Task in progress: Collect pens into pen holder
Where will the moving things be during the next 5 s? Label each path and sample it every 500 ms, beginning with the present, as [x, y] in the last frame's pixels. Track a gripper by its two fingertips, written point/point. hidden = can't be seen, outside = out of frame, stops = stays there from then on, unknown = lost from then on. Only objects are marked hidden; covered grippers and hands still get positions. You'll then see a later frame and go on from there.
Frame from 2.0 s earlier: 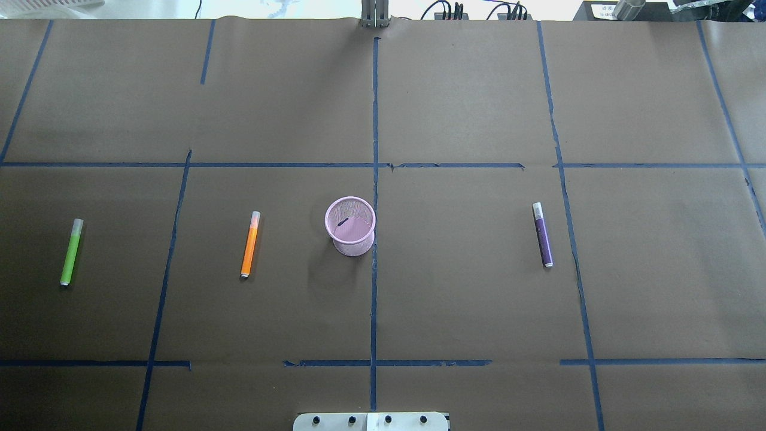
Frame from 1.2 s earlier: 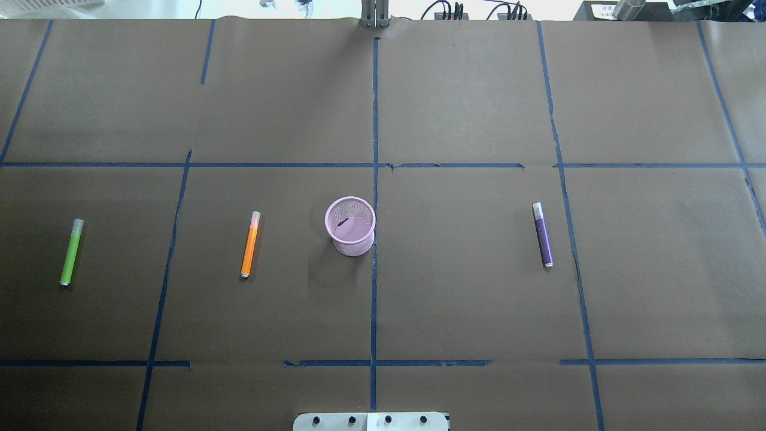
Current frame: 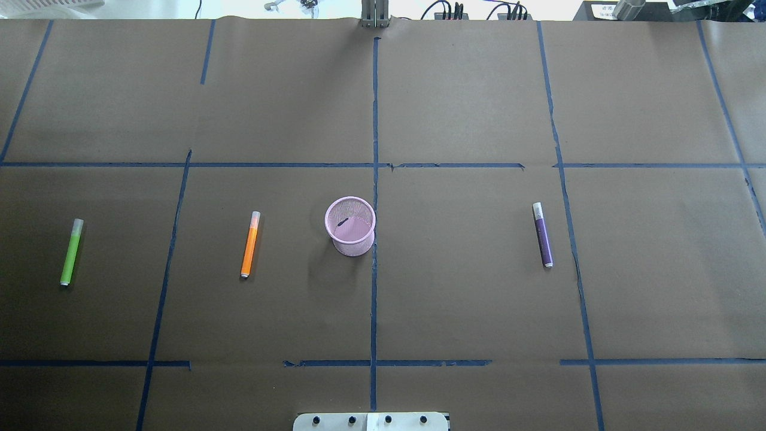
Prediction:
green pen: [72, 253] [72, 253] [72, 253] [72, 253] [72, 253] [80, 248] [123, 224] [217, 185] [305, 171] [358, 171] [362, 186]
robot's left gripper: outside outside [12, 217]/[57, 214] [48, 228]/[91, 227] [61, 234]/[93, 233] [76, 235]/[84, 235] [120, 203]/[128, 203] [228, 168]/[234, 171] [320, 145]/[327, 150] [362, 143]/[370, 148] [364, 162]/[372, 166]

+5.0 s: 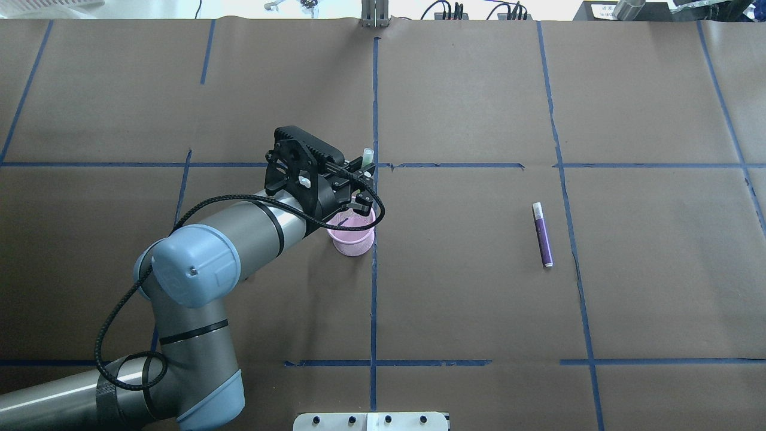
green pen: [361, 188] [360, 201] [347, 224] [354, 223] stops
robot's left gripper: [364, 163]/[372, 168] [362, 177]/[371, 182] [340, 171]/[379, 195] [285, 137]/[330, 165] [199, 127]/[246, 148] [129, 135]/[179, 151] [123, 134]/[174, 150] [121, 132]/[172, 148] [116, 131]/[167, 147] stops

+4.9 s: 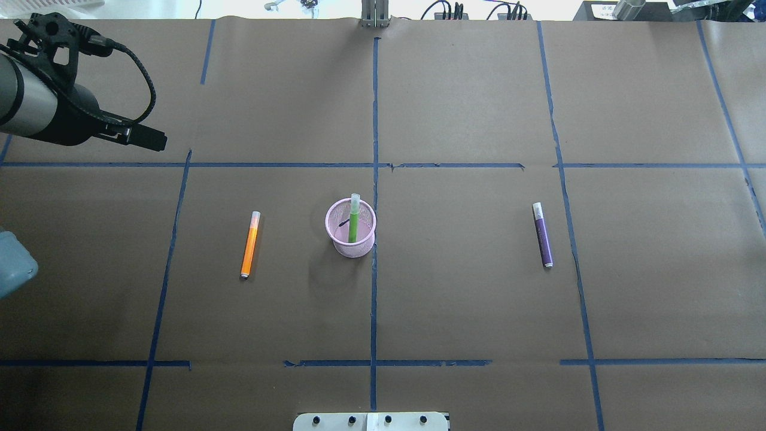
yellow pen: hidden hidden hidden hidden [761, 109] [699, 109] [581, 118] [472, 153] [403, 189] hidden hidden
robot's left gripper: [111, 128]/[163, 143] [109, 126]/[161, 141] [106, 123]/[158, 138] [105, 123]/[158, 137] [101, 131]/[153, 145] [96, 137]/[147, 151] [93, 139]/[145, 151] [93, 140]/[145, 152] [94, 140]/[145, 152] [99, 140]/[150, 152] [106, 140]/[156, 151]
robot's right gripper: outside outside outside outside outside [701, 111]/[710, 110] [569, 121]/[578, 122] [459, 160]/[468, 160] [393, 197]/[402, 196] [364, 208]/[373, 208] [351, 209]/[360, 209]

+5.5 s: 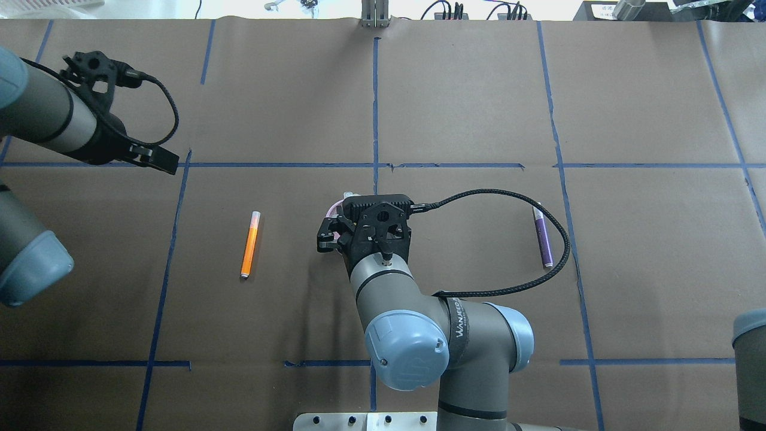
orange pen: [250, 244] [250, 244] [250, 244] [250, 244] [250, 244] [250, 244] [250, 244] [248, 244] [252, 234] [271, 210] [298, 182]
robot's left gripper: [128, 157]/[176, 170] [185, 193]/[230, 203] [208, 225]/[251, 232] [219, 240]/[259, 245] [229, 240]/[263, 245] [234, 235]/[258, 239] [242, 228]/[264, 232] [245, 229]/[259, 231] [251, 222]/[259, 223] [266, 189]/[275, 190] [296, 159]/[305, 161]
robot's right gripper: [339, 210]/[365, 208] [330, 204]/[383, 203] [378, 191]/[429, 191] [434, 177]/[483, 179] [455, 178]/[504, 180] [459, 180]/[508, 181] [460, 180]/[509, 182] [462, 181]/[510, 182] [466, 180]/[515, 182] [474, 172]/[524, 174] [493, 165]/[543, 168]

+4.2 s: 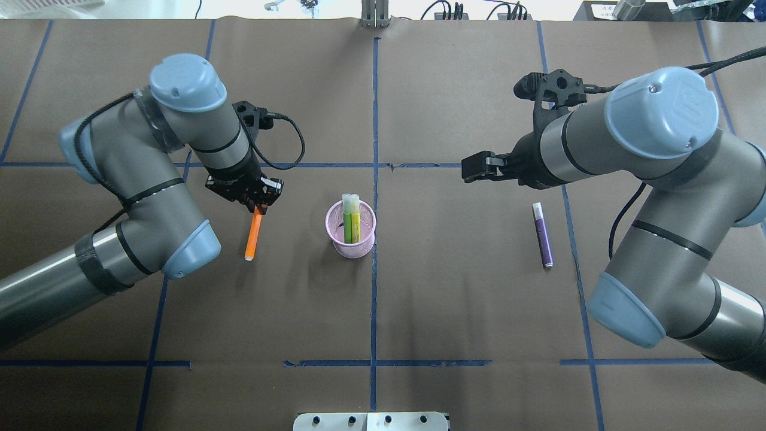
orange pen: [255, 226] [282, 199] [307, 181] [329, 184] [351, 187] [356, 195] [360, 217] [364, 229] stops
robot's left gripper: [256, 210]/[264, 211] [275, 173]/[284, 174] [314, 150]/[323, 152] [357, 152]/[365, 154] [361, 163]/[369, 166] [356, 173]/[365, 176] [345, 176]/[369, 186] [317, 160]/[363, 175] [261, 150]/[307, 161] [190, 161]/[235, 167] [179, 159]/[226, 162]
robot's right gripper: [467, 177]/[516, 179] [483, 169]/[532, 172] [500, 164]/[549, 168] [513, 166]/[563, 169] [514, 166]/[564, 169] [514, 166]/[564, 169] [516, 168]/[566, 171] [524, 184]/[572, 187] [534, 214]/[578, 213] [531, 223]/[572, 219] [524, 227]/[560, 224]

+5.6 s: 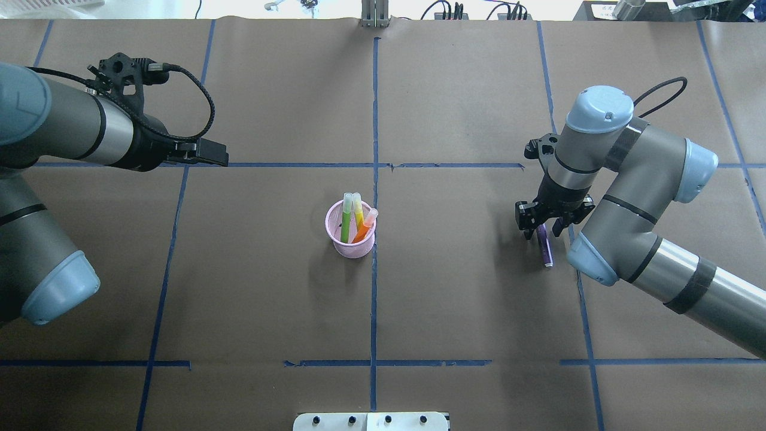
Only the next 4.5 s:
purple pen: [542, 235] [530, 228] [518, 220] [492, 212] [424, 217] [380, 217] [361, 214] [352, 212] [349, 208] [348, 205]
robot's right gripper: [527, 237]/[553, 234] [537, 234]/[546, 233] [532, 221]/[540, 220] [486, 214]/[494, 213] [418, 216]/[427, 215] [372, 215]/[381, 212] [353, 211]/[361, 208] [345, 209]/[353, 206] [344, 206]/[353, 202] [341, 201]/[351, 197]

